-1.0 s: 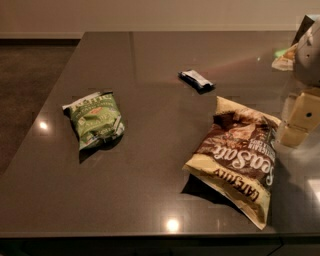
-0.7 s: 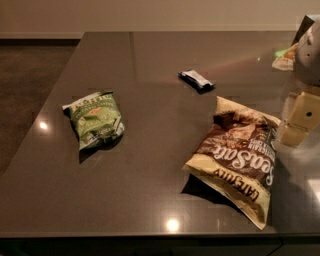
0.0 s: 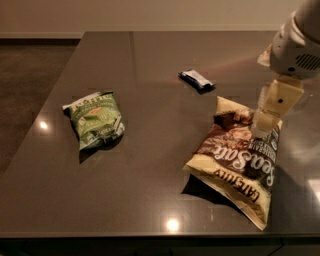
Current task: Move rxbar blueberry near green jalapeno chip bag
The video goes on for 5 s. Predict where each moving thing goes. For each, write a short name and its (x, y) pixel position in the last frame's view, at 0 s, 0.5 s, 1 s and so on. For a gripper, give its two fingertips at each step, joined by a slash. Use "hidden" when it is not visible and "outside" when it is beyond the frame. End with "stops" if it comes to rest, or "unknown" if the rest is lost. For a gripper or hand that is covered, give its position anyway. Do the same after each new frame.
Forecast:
blue rxbar snack bar: (197, 81) (197, 81) (197, 81) (197, 81) (197, 81) (196, 80) (196, 80) (196, 80) (196, 79) (191, 80) (176, 88)
robot gripper: (259, 134)/(259, 61) (232, 117)/(246, 59) (211, 100)/(236, 56) (200, 96)/(237, 63) (194, 93)/(234, 68) (191, 92)/(227, 70) (192, 90)/(218, 73) (193, 89)/(209, 77) (194, 88)/(203, 78) (190, 89)/(199, 79) (176, 96)/(185, 86)

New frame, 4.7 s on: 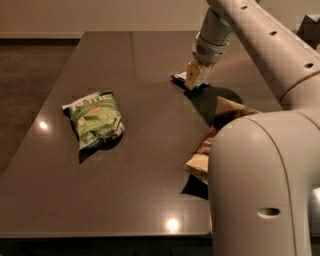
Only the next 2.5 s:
blue rxbar snack bar: (190, 81) (168, 91) (151, 99) (140, 105) (137, 106) (139, 109)
robot gripper: (189, 89)/(198, 79) (169, 100)/(178, 90) (153, 108)/(162, 98) (142, 115)/(150, 104) (139, 116)/(147, 105) (135, 122)/(153, 102)

